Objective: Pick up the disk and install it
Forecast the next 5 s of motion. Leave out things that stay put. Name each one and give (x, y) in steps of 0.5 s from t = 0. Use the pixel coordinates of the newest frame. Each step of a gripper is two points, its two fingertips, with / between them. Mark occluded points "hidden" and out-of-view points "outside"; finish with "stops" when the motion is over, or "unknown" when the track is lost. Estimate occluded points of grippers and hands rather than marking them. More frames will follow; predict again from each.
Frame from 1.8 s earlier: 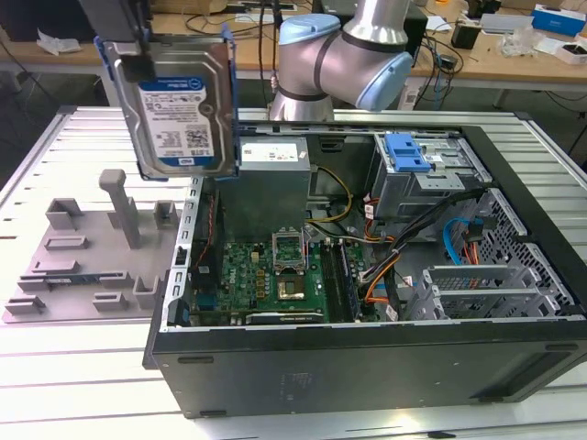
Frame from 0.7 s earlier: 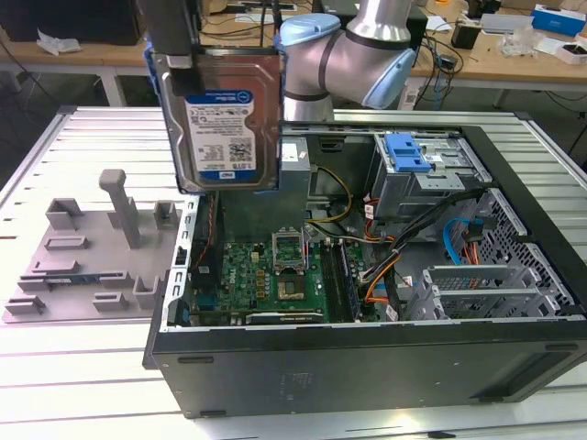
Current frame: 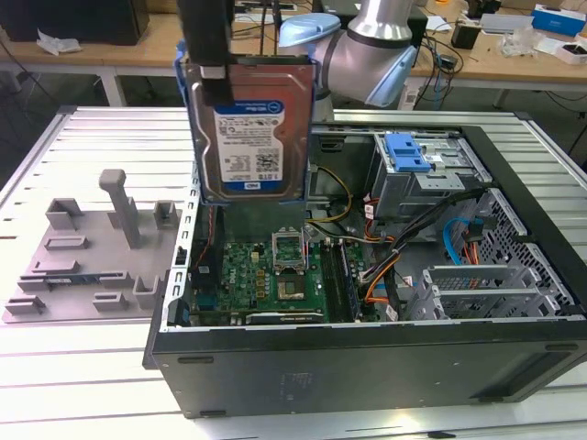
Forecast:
hard disk in blue caddy: (250, 132) (268, 140) (283, 146) (294, 148) (304, 150) (315, 152) (326, 154) (340, 155) (355, 156) (375, 159) (397, 162)
gripper: (224, 88)/(223, 103) (239, 94)/(239, 110) (260, 101)/(261, 118) (279, 107)/(281, 124) (286, 108)/(288, 126) (290, 107)/(291, 125) (299, 107)/(301, 125) (305, 107)/(307, 126) (329, 110)/(333, 129) (351, 113)/(356, 132) (379, 117)/(386, 137)

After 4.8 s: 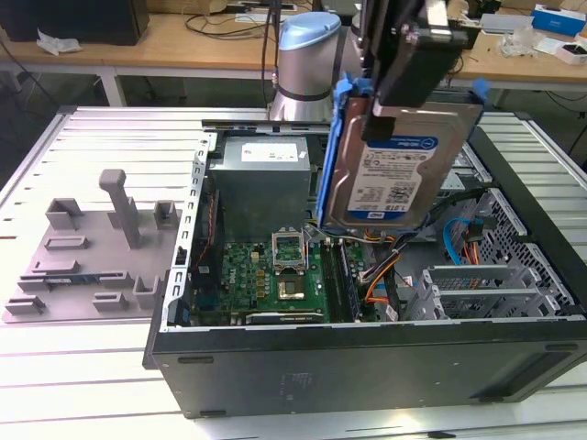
hard disk in blue caddy: (393, 161) (403, 163) (409, 164) (409, 164) (409, 164) (409, 164) (411, 164) (415, 166) (428, 172) (440, 175) (453, 176)
gripper: (368, 115)/(374, 135) (387, 118)/(394, 138) (387, 118)/(394, 138) (387, 118)/(394, 138) (387, 118)/(394, 138) (387, 118)/(394, 138) (387, 118)/(394, 138) (391, 119)/(398, 139) (401, 125)/(409, 145) (420, 127)/(429, 148) (431, 128)/(442, 149)

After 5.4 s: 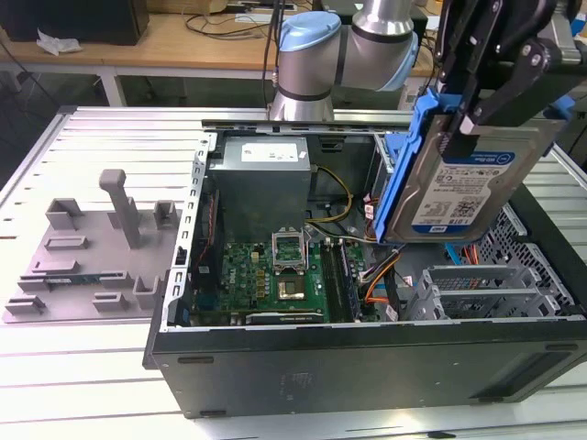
hard disk in blue caddy: (463, 177) (474, 179) (486, 182) (502, 186) (515, 187) (526, 189) (533, 190) (537, 192) (537, 192) (537, 194) (537, 197)
gripper: (443, 129)/(454, 150) (453, 132)/(465, 153) (464, 135)/(477, 156) (483, 139)/(497, 161) (499, 141)/(514, 163) (510, 142)/(526, 165) (517, 144)/(533, 166) (518, 144)/(535, 167) (519, 145)/(535, 168) (520, 147)/(536, 169) (520, 150)/(537, 173)

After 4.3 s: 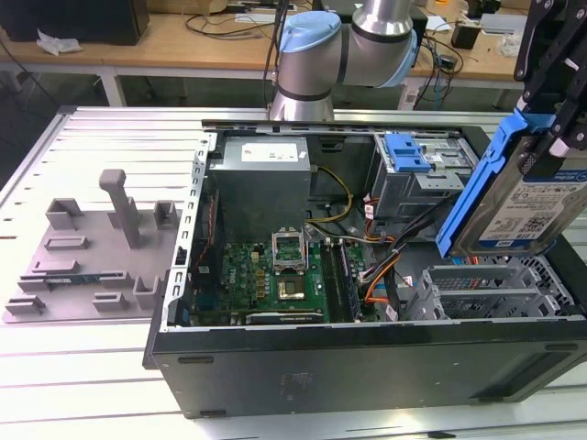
hard disk in blue caddy: (537, 192) (537, 196) (537, 199) (537, 202) (537, 206) (537, 210) (536, 212) (534, 215) (532, 218) (530, 221) (528, 225)
gripper: (519, 146)/(536, 169) (520, 148)/(537, 171) (520, 152)/(537, 175) (520, 155)/(536, 178) (520, 160)/(536, 183) (520, 164)/(536, 188) (518, 167)/(535, 191) (517, 170)/(533, 194) (515, 174)/(531, 197) (514, 177)/(529, 200) (512, 181)/(527, 205)

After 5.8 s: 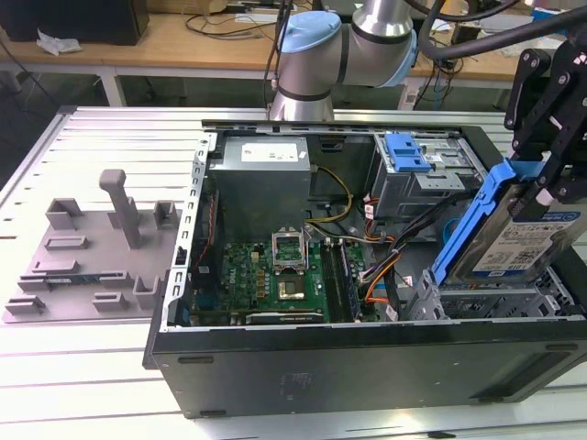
hard disk in blue caddy: (526, 230) (524, 233) (521, 237) (519, 241) (516, 245) (514, 249) (503, 263) (489, 280) (476, 296) (468, 306) (468, 306)
gripper: (509, 188)/(524, 211) (507, 192)/(522, 215) (506, 195)/(520, 219) (503, 201)/(517, 224) (501, 206)/(515, 229) (499, 211)/(512, 235) (497, 216)/(510, 240) (494, 216)/(510, 246) stops

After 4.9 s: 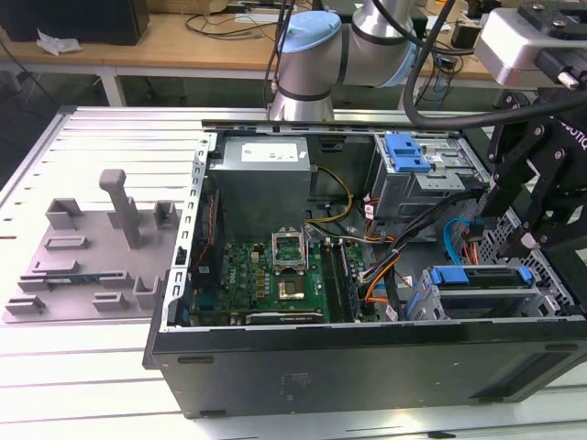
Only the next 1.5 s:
gripper: (492, 213)/(512, 249) (492, 213)/(512, 249) (492, 213)/(512, 249) (482, 199)/(502, 230)

